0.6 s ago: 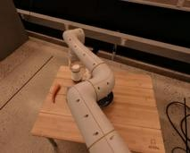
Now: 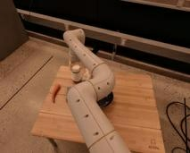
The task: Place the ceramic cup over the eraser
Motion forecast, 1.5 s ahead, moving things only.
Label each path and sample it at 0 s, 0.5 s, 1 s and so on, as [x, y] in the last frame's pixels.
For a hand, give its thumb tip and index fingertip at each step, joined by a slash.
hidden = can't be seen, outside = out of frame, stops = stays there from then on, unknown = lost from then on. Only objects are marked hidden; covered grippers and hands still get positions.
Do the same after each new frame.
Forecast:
white ceramic cup: [77, 73] [77, 73] [78, 74] [78, 80]
robot hand: [70, 69]/[84, 78] [70, 69]/[84, 78] [70, 68]/[86, 78] [69, 64]/[89, 76]

